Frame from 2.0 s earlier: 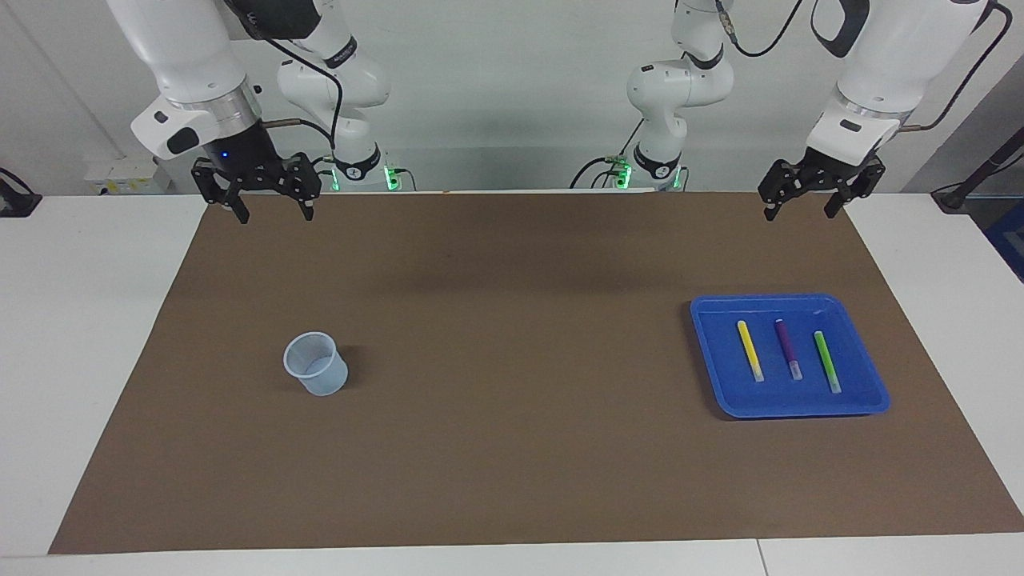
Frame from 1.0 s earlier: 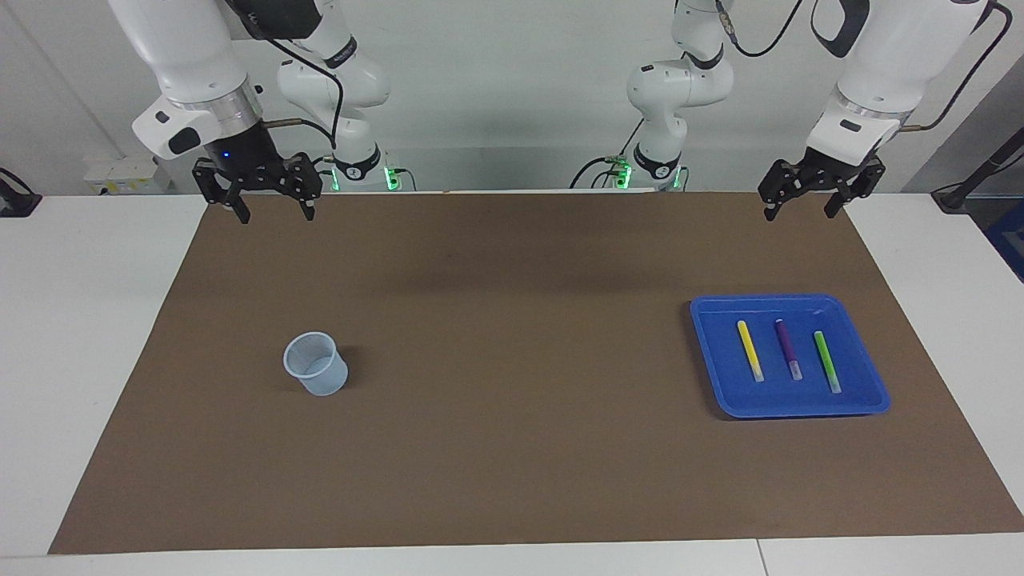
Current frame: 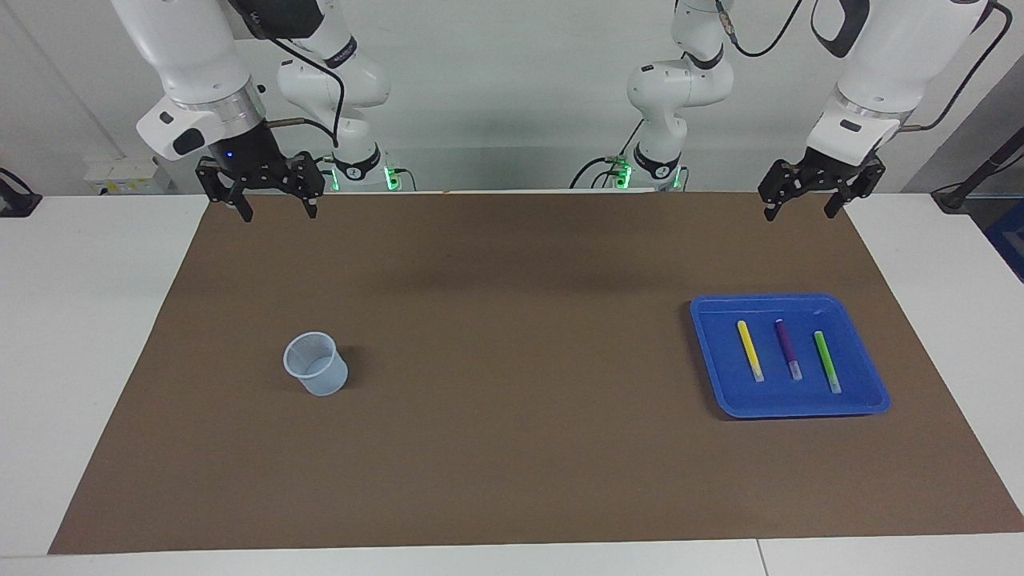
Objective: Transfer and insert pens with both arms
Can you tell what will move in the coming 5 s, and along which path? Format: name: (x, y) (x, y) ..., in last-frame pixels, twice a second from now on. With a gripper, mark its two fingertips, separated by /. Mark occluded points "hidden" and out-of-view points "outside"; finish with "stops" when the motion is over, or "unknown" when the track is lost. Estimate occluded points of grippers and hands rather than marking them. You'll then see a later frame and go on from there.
robot's left gripper: (772, 216)/(829, 213) (772, 216)/(829, 213) (772, 216)/(829, 213) (772, 215)/(828, 212) (774, 217)/(827, 212) (771, 215)/(825, 211) (773, 224)/(826, 220) (794, 242)/(845, 235) (789, 291)/(837, 286) (778, 337)/(823, 333) (767, 371)/(806, 368)
robot's right gripper: (252, 217)/(312, 214) (255, 218)/(316, 213) (255, 219)/(315, 213) (261, 219)/(321, 212) (263, 220)/(323, 213) (265, 222)/(324, 215) (275, 227)/(332, 221) (284, 230)/(341, 224) (290, 230)/(346, 224) (306, 232)/(360, 226) (308, 235)/(362, 229)

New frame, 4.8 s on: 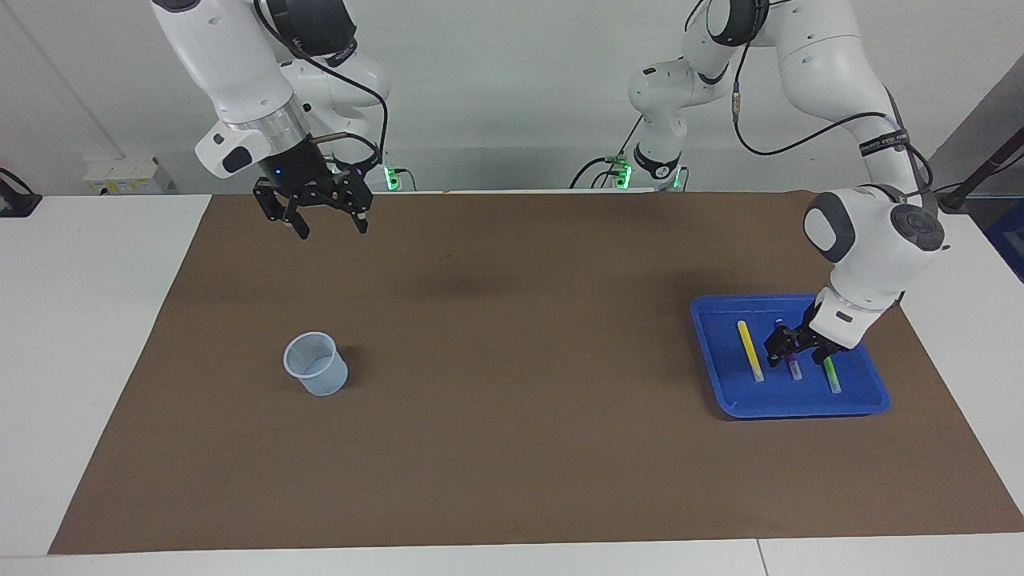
yellow pen: (750, 350) (750, 350) (750, 350) (749, 350) (749, 349) (744, 337) (707, 321) (668, 313) (615, 304) (577, 295) (555, 288)
robot's left gripper: (774, 364)/(816, 361) (755, 371)/(791, 369) (746, 367)/(776, 365) (748, 366)/(763, 365) (752, 365)/(759, 365) (750, 353)/(757, 353) (718, 336)/(725, 334) (682, 330)/(686, 325) (617, 318)/(619, 311) (592, 307)/(592, 299) (564, 299)/(564, 291)
robot's right gripper: (308, 235)/(362, 229) (308, 235)/(362, 230) (330, 239)/(381, 234) (362, 240)/(407, 237) (381, 237)/(423, 234) (401, 237)/(436, 238) (418, 238)/(448, 242) (448, 234)/(479, 239) (467, 241)/(498, 244) (491, 264)/(526, 268) (512, 262)/(545, 264)

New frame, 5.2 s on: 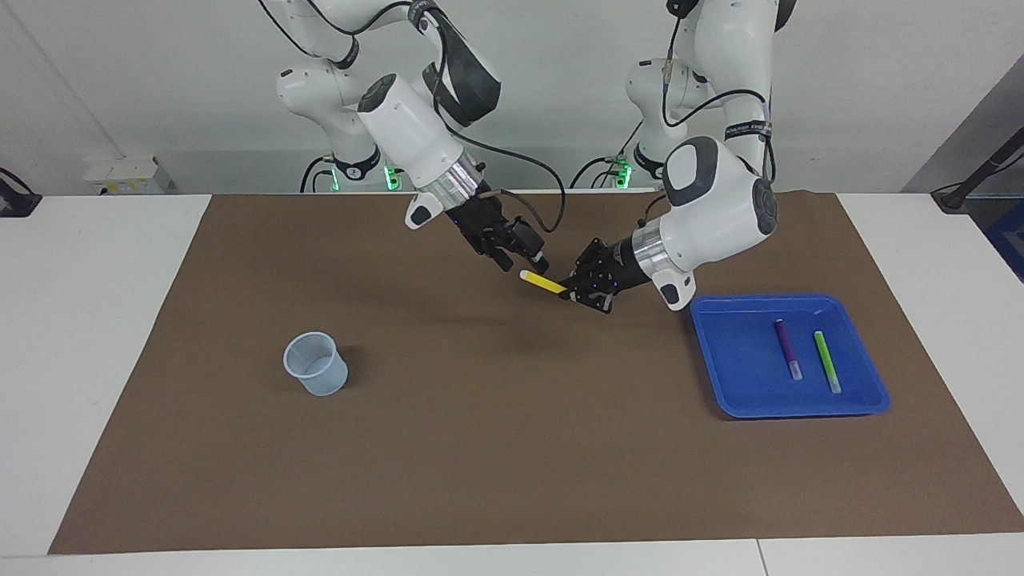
yellow pen: (549, 286) (546, 282) (546, 282) (544, 280) (544, 280) (545, 281) (546, 282) (520, 293) (421, 307) (333, 324) (296, 332)
robot's left gripper: (563, 298)/(563, 290) (560, 295)/(560, 287) (559, 294)/(559, 286) (559, 294)/(559, 286) (559, 294)/(559, 286) (561, 295)/(561, 287) (561, 297)/(561, 283) (583, 309)/(587, 268) (613, 310)/(631, 279) (671, 316)/(704, 297) (725, 321)/(766, 313)
robot's right gripper: (511, 268)/(544, 270) (515, 276)/(542, 278) (526, 276)/(542, 278) (530, 274)/(546, 275) (527, 277)/(544, 276) (531, 279)/(538, 279) (530, 279)/(537, 279) (490, 294)/(498, 293) (408, 308)/(417, 305) (326, 325)/(336, 321) (286, 334)/(296, 330)

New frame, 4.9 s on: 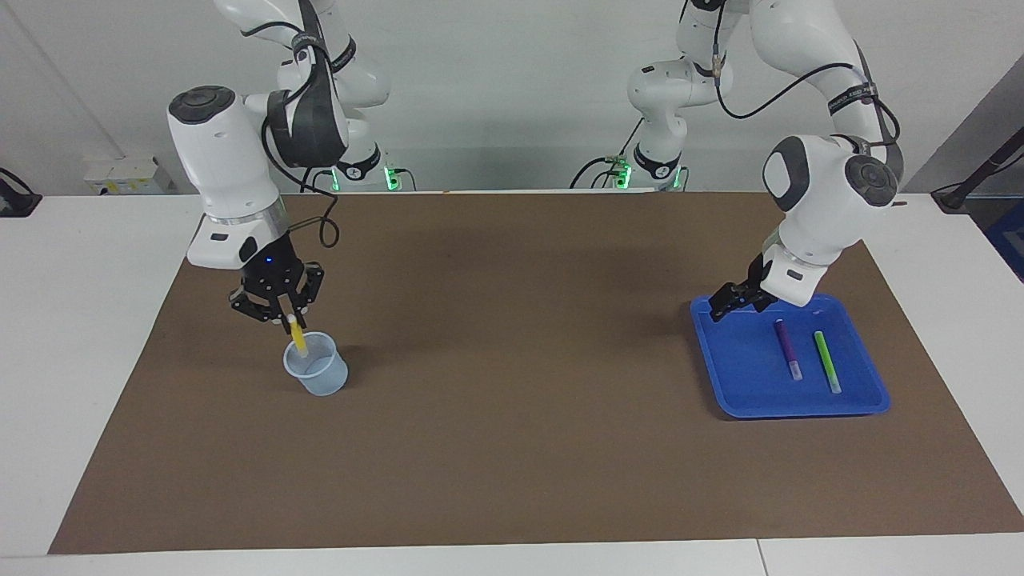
yellow pen: (294, 330) (304, 342) (314, 344) (316, 348) (323, 356) (315, 368) stops
purple pen: (789, 349) (789, 349) (789, 349) (789, 349) (789, 349) (789, 349) (789, 349) (789, 349) (786, 347) (775, 342) (757, 331)
robot's left gripper: (719, 320)/(759, 311) (753, 333)/(795, 325) (773, 351)/(816, 345) (784, 356)/(827, 353) (789, 361)/(830, 361) (784, 360)/(819, 361) (781, 357)/(811, 358) (781, 356)/(803, 357) (786, 356)/(794, 357) (784, 352)/(792, 352) (750, 340)/(756, 337)
robot's right gripper: (288, 331)/(299, 327) (298, 345)/(308, 341) (307, 346)/(317, 343) (308, 350)/(318, 346) (302, 351)/(323, 343) (285, 350)/(334, 331) (301, 333)/(352, 317) (360, 309)/(410, 297) (426, 286)/(471, 278) (483, 266)/(523, 263) (517, 256)/(552, 257)

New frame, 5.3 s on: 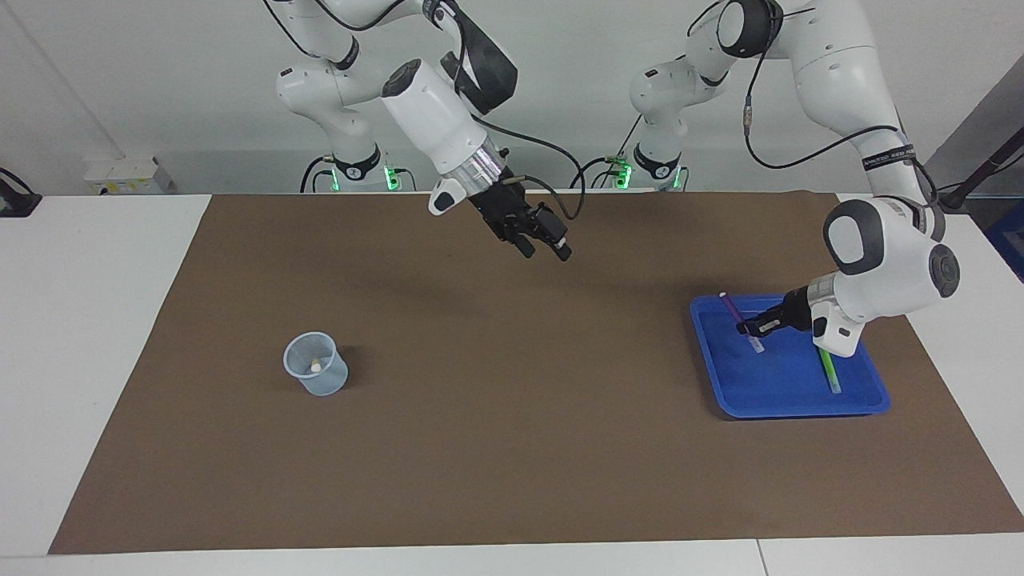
purple pen: (742, 322) (731, 320) (672, 308) (619, 293) (569, 273) stops
robot's left gripper: (743, 332)/(748, 328) (718, 327)/(721, 322) (668, 315)/(670, 308) (623, 304)/(624, 296) (573, 283)/(574, 275) (569, 284)/(570, 275) (569, 283)/(570, 275) (569, 283)/(570, 274) (569, 283)/(570, 274) (569, 283)/(570, 274) (574, 295)/(577, 264)
robot's right gripper: (531, 255)/(565, 257) (537, 256)/(570, 258) (537, 256)/(570, 259) (545, 266)/(574, 269) (567, 267)/(591, 269) (555, 276)/(582, 275) (545, 283)/(567, 283) (550, 278)/(569, 279) stops

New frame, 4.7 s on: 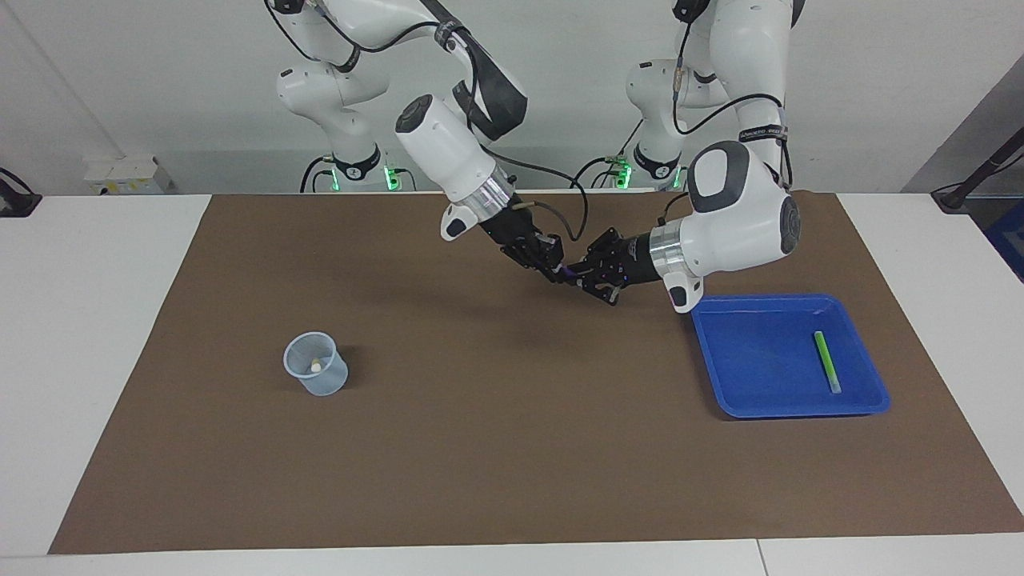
purple pen: (566, 272) (569, 274) (502, 285) (427, 290) (347, 296) (304, 325) (318, 341) (326, 350) (313, 343) (315, 343) (320, 357)
robot's left gripper: (569, 283)/(570, 273) (585, 302)/(589, 259) (616, 305)/(638, 275) (656, 299)/(692, 284) (720, 315)/(762, 310) (766, 332)/(810, 328) (798, 349)/(843, 348) (808, 358)/(852, 358) (809, 365)/(847, 366) (810, 365)/(847, 366) (811, 365)/(837, 365)
robot's right gripper: (557, 280)/(563, 280) (556, 279)/(562, 279) (494, 291)/(501, 290) (427, 301)/(436, 298) (343, 304)/(353, 300) (302, 338)/(312, 333) (315, 351)/(325, 346) (326, 359)/(335, 355) (312, 350)/(321, 345) (314, 347)/(323, 343) (305, 350)/(338, 335)

